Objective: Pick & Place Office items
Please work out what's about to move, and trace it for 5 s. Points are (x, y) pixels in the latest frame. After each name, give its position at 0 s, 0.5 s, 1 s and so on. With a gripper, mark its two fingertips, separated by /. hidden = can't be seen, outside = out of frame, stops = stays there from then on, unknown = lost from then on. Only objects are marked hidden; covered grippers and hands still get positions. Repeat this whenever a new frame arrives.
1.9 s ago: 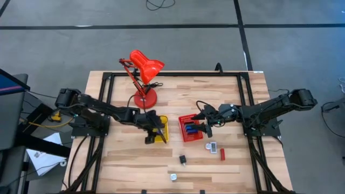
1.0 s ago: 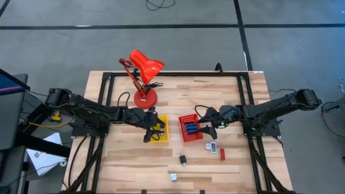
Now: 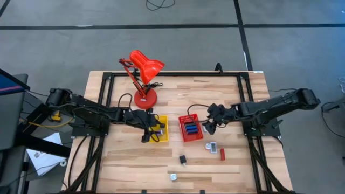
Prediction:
robot's right gripper: (203, 124)/(207, 117) (202, 122)/(207, 116) (207, 131)/(211, 124) (210, 145)/(212, 136) (222, 154)/(229, 150) (219, 156)/(227, 153) (221, 155)/(226, 153) (229, 146)/(231, 145) (199, 125)/(199, 124) (191, 134)/(191, 132) (191, 136)/(191, 134)

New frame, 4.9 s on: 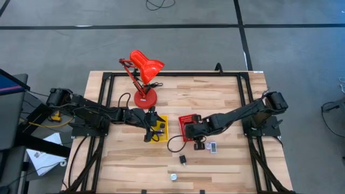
robot's right gripper: (191, 136)/(191, 134) (193, 137)/(193, 135) (193, 137)/(192, 134) (199, 135)/(199, 132) (208, 131)/(210, 124) (209, 132)/(210, 122) (210, 133)/(212, 123) (208, 132)/(210, 122) (207, 133)/(208, 123) (205, 134)/(206, 124) (204, 133)/(204, 127)

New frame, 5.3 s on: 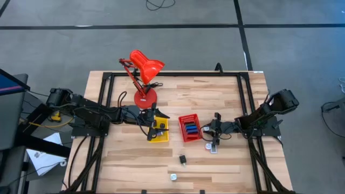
teal bottle with white cap: (206, 129) (206, 130) (207, 131) (208, 128) (197, 133) (181, 141) (173, 144) (172, 146) (173, 147) stops
robot's left gripper: (170, 118)/(169, 129) (170, 118)/(169, 129) (170, 118)/(169, 129) (170, 122)/(168, 134) (173, 126)/(169, 138) (178, 135)/(172, 146) (177, 138)/(171, 148) (176, 141)/(169, 150) (173, 145)/(168, 152) stops
robot's right gripper: (204, 132)/(204, 128) (204, 135)/(205, 127) (205, 134)/(205, 129) (205, 133)/(205, 129) (196, 133)/(196, 130) (179, 146)/(178, 142) (171, 149)/(171, 145) (171, 151)/(171, 147) (172, 151)/(171, 148) stops

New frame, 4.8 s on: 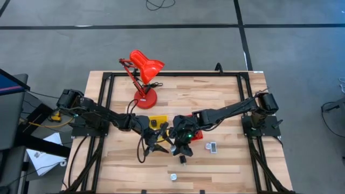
teal bottle with white cap: (174, 149) (174, 151) (172, 149) (171, 148) (171, 150) (170, 148) (170, 139) (158, 128) (158, 132) stops
robot's left gripper: (173, 147)/(169, 154) (172, 150)/(167, 156) (174, 146)/(170, 153) (174, 146)/(170, 153) (173, 147)/(170, 152) (172, 149)/(169, 153) (171, 136)/(169, 141) (159, 126)/(158, 131) (155, 129)/(154, 134) stops
robot's right gripper: (174, 153)/(173, 149) (174, 153)/(173, 150) (173, 153)/(172, 149) (172, 153)/(171, 149) (172, 153)/(171, 149) (178, 156)/(175, 148) (190, 142)/(188, 132) (195, 134)/(194, 124) (193, 129)/(193, 120) stops

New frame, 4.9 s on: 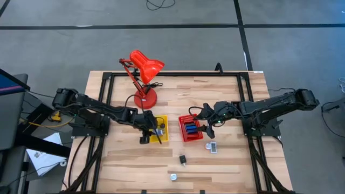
robot's left gripper: (155, 129)/(155, 134) (154, 130)/(154, 135) (155, 130)/(154, 134) (155, 126)/(155, 131) (156, 126)/(156, 130) (163, 122)/(163, 129) (169, 119)/(167, 130) stops
robot's right gripper: (193, 129)/(193, 120) (193, 129)/(193, 120) (193, 129)/(193, 120) (193, 129)/(193, 120) (193, 129)/(193, 120) (199, 131)/(201, 123) (210, 145)/(216, 139) (213, 146)/(221, 142) stops

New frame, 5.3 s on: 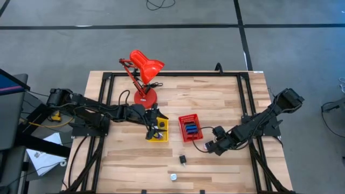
white and grey box: hidden hidden hidden (212, 148) (212, 146) (205, 140) (196, 133) hidden hidden hidden hidden
robot's right gripper: (211, 146)/(218, 144) (210, 146)/(218, 144) (213, 146)/(221, 143) (213, 146)/(220, 143) (214, 146)/(216, 145) (208, 129)/(209, 128) (189, 133)/(189, 131) (186, 138)/(186, 136) (186, 140)/(186, 139) (191, 141)/(191, 139) (193, 141)/(192, 139)

